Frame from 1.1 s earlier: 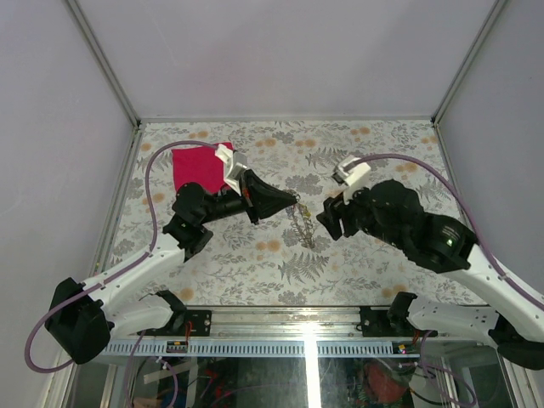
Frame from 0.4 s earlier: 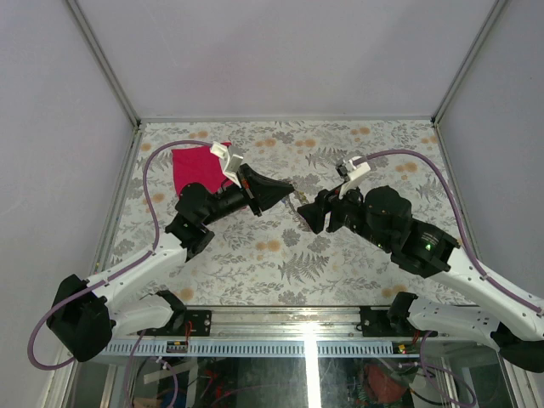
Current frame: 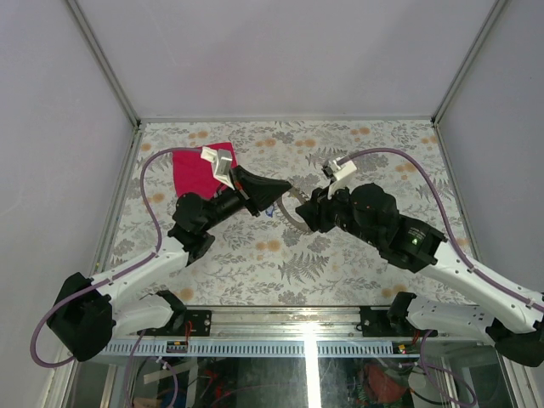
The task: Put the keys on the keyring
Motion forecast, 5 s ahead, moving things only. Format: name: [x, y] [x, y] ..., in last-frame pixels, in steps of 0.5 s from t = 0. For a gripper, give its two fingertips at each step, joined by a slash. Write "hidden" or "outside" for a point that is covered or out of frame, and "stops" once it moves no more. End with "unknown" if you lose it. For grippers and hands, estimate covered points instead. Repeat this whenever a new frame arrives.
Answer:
large metal keyring with tagged keys: [296, 209] [294, 204] [311, 186] [313, 182] [315, 180] [330, 174] [364, 169] [368, 173] stops
robot's left gripper: [289, 182]/[289, 182] [287, 176]/[288, 178] [271, 158]/[289, 172] [262, 170]/[288, 179] [245, 177]/[273, 180] [237, 179]/[264, 177] [236, 183]/[262, 181] [231, 184]/[258, 181] [221, 180]/[250, 176] [187, 175]/[219, 170] [180, 196]/[211, 190]
robot's right gripper: [297, 208]/[305, 203] [296, 207]/[296, 206] [311, 192]/[312, 192] [333, 190]/[333, 191] [315, 184]/[315, 184] [338, 172]/[338, 173] [370, 164]/[373, 172] [388, 164]/[399, 182] [383, 171]/[406, 184] [354, 202]/[382, 196] [367, 201]/[397, 201]

